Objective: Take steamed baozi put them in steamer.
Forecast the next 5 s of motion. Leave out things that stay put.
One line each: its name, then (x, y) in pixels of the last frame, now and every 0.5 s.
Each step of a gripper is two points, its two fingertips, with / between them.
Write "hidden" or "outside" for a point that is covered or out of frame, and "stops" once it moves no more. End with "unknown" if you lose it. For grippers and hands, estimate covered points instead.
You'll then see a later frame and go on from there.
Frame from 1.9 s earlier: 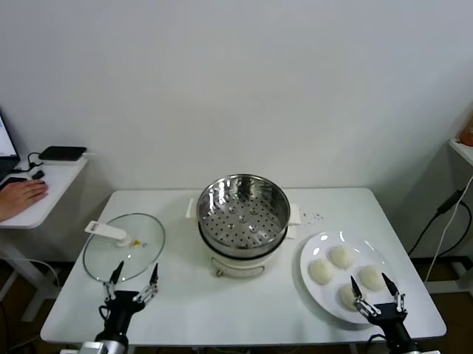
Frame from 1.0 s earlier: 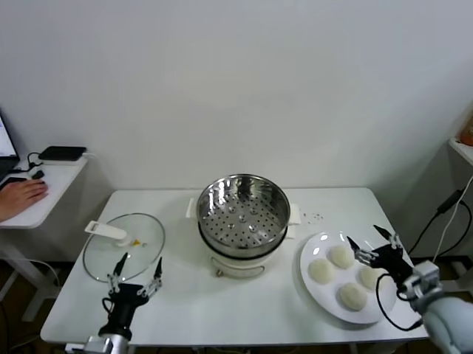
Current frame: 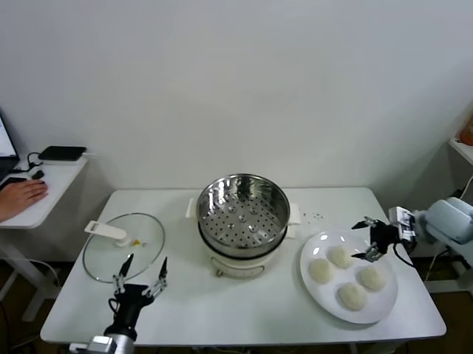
white baozi: (341, 257) (341, 257) (341, 257) (341, 257) (341, 257) (341, 255) (341, 251) (333, 229) (303, 209) (272, 189) (253, 180)
robot's right gripper: (350, 230)/(351, 257) (346, 231)/(355, 256) (345, 231)/(355, 255) (341, 240)/(351, 264) (340, 245)/(350, 268) (341, 246)/(349, 266) (340, 241)/(349, 260) (327, 217)/(339, 236) (302, 173)/(319, 190) (262, 164)/(283, 177) (239, 180)/(260, 190)

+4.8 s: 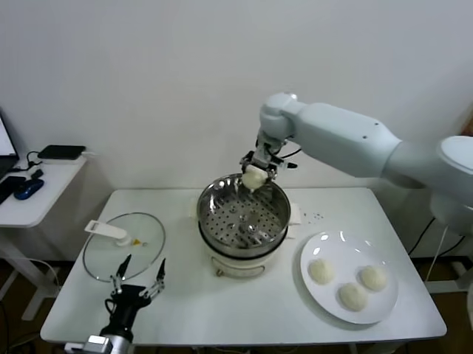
white baozi: (254, 177) (251, 186) (247, 194) (245, 199) stops
robot's right gripper: (244, 173)/(265, 184) (236, 187)/(257, 196) (236, 193)/(256, 201) (236, 192)/(260, 201) (252, 179)/(277, 193) (297, 181)/(313, 206) (327, 217)/(336, 245) (329, 243)/(336, 270) (323, 252)/(329, 278) (322, 257)/(329, 283) (321, 258)/(328, 284)

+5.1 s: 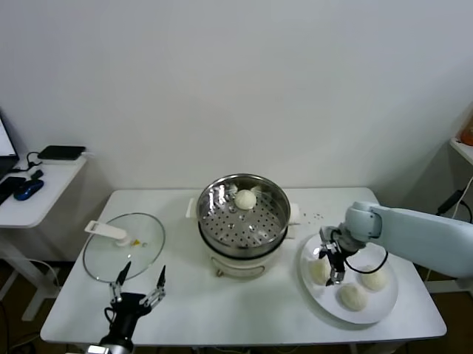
white baozi: (321, 271) (321, 256) (320, 241) (298, 214) (262, 188) (229, 194) (222, 209) (220, 215) stops
robot's right gripper: (321, 259)/(327, 284) (323, 259)/(328, 281) (321, 239)/(326, 261) (303, 196)/(308, 218) (258, 174)/(263, 196) (230, 183)/(234, 204) (223, 200)/(226, 220) (221, 205)/(224, 224) (221, 201)/(225, 225) (240, 189)/(245, 213) (289, 196)/(299, 222)

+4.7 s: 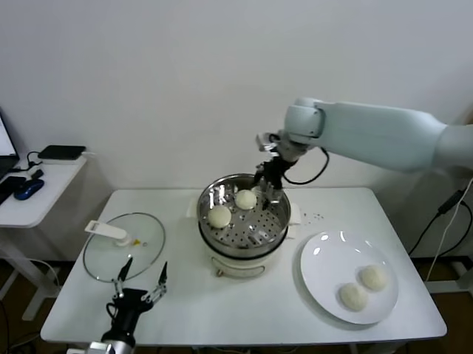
white baozi: (353, 296) (353, 296) (353, 296) (353, 296) (353, 296) (353, 296) (353, 296) (353, 294) (352, 278) (332, 228) (293, 196)
robot's right gripper: (257, 184)/(265, 209) (310, 210)/(321, 237) (342, 247)/(355, 276) (354, 272)/(369, 302) (353, 279)/(367, 308) (348, 280)/(362, 309) (348, 283)/(360, 307) (348, 281)/(359, 304) (346, 268)/(358, 291) (327, 219)/(342, 241) (287, 188)/(307, 206)

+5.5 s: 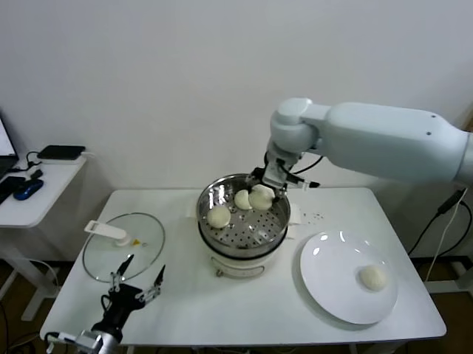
white baozi: (261, 197) (251, 217) (245, 233) stops
robot's left gripper: (133, 253)/(164, 263) (133, 253)/(164, 263) (133, 254)/(164, 264) (134, 254)/(164, 264) (134, 255)/(164, 264) (135, 255)/(166, 263) (138, 251)/(168, 260) (141, 250)/(171, 259) (136, 255)/(166, 265) (135, 260)/(166, 269) (136, 263)/(166, 271)
robot's right gripper: (252, 192)/(275, 203) (238, 214)/(261, 220) (235, 229)/(259, 234) (232, 235)/(256, 239) (229, 234)/(258, 239) (234, 226)/(264, 231) (261, 200)/(291, 212) (324, 198)/(341, 225) (362, 232)/(371, 260) (377, 259)/(385, 287) (374, 261)/(381, 288)

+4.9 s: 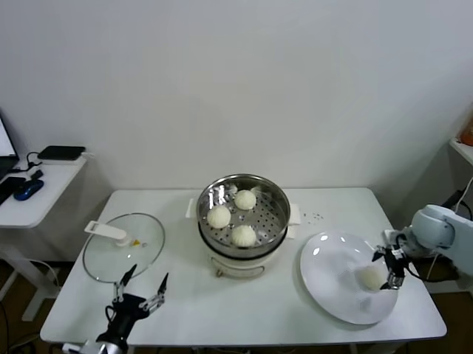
white baozi: (373, 277) (373, 277) (374, 276) (368, 260) (352, 225) (319, 193) (289, 199) (273, 205) (271, 210) (270, 215) (270, 217)
robot's right gripper: (375, 260)/(382, 288) (371, 263)/(378, 291) (373, 267)/(378, 289) (371, 259)/(376, 282) (354, 219)/(359, 241) (320, 181)/(325, 202) (288, 185)/(292, 205) (273, 194)/(278, 214) (272, 201)/(276, 220) (270, 205)/(275, 224) (270, 201)/(275, 224)

